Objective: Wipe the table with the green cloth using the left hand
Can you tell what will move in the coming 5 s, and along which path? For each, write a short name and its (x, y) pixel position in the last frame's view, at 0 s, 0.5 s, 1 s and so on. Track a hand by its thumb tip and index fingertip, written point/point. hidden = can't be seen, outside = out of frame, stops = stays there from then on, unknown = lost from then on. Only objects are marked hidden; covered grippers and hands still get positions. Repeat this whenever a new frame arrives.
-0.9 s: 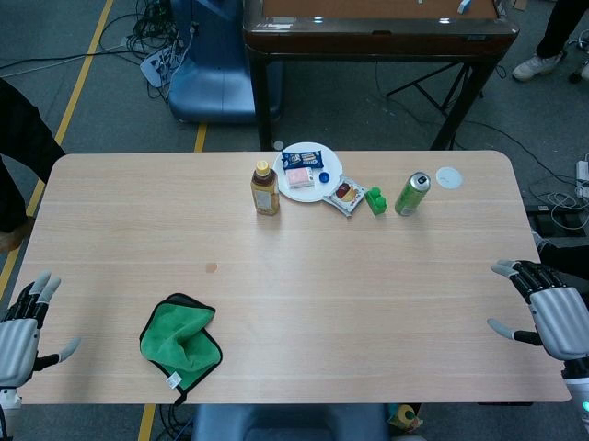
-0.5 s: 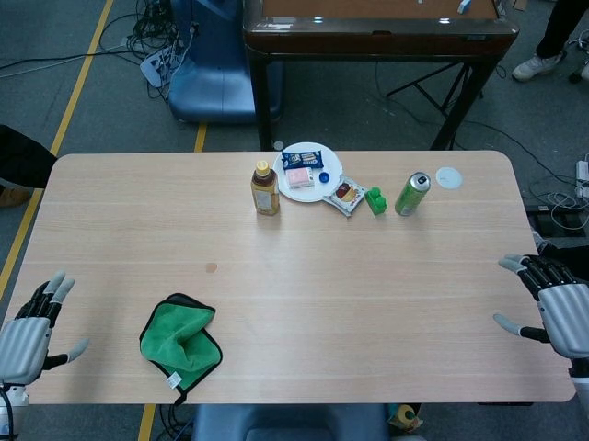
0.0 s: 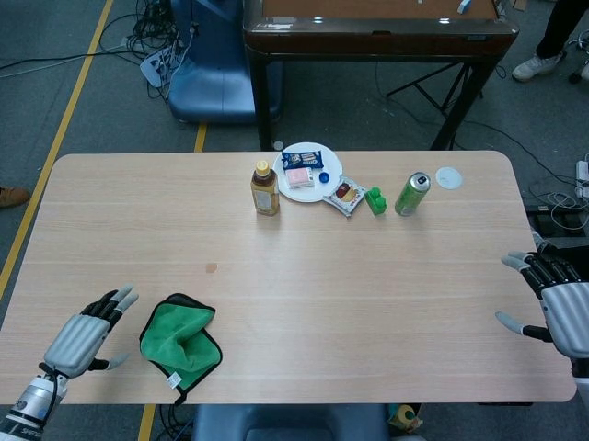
green cloth: (180, 343) (180, 343) (185, 343) (191, 321) (197, 292) (203, 281) (208, 264) (214, 268) (224, 282) (232, 293) (221, 280)
left robot hand: (129, 354)/(137, 296) (156, 371)/(180, 317) (174, 359)/(190, 322) (182, 322)/(181, 300) (189, 292)/(185, 272) (196, 274)/(191, 255) (202, 256)/(197, 238) (209, 261)/(206, 242) (226, 282)/(228, 267) (234, 299)/(240, 287) (218, 280)/(219, 263)
right robot hand: (497, 313)/(502, 260) (501, 316)/(507, 262) (505, 317)/(513, 263) (508, 318)/(516, 264) (512, 319)/(521, 265) (515, 322)/(525, 267) (520, 323)/(531, 269) stops

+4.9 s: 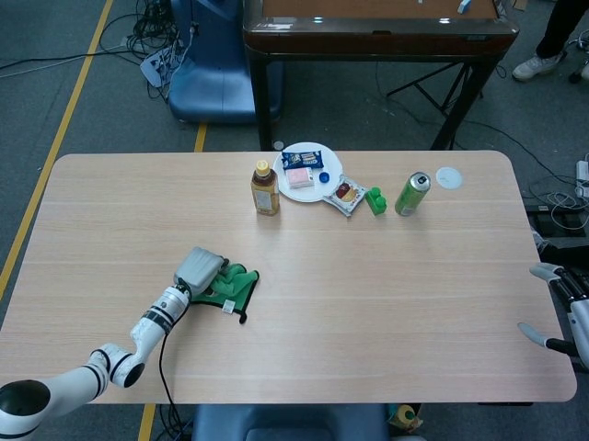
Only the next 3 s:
green cloth: (224, 287) (208, 253) (205, 232) (214, 232) stops
left robot hand: (221, 286)/(224, 269) (205, 256)/(203, 237) (198, 232)/(195, 208) (200, 227)/(200, 187) (182, 243)/(177, 188) (132, 275)/(118, 218) (95, 300)/(72, 242)
right robot hand: (518, 324)/(530, 270) (519, 325)/(531, 271) (521, 326)/(533, 272) (523, 326)/(535, 272) (518, 324)/(529, 270) (506, 322)/(513, 268) (494, 321)/(498, 267)

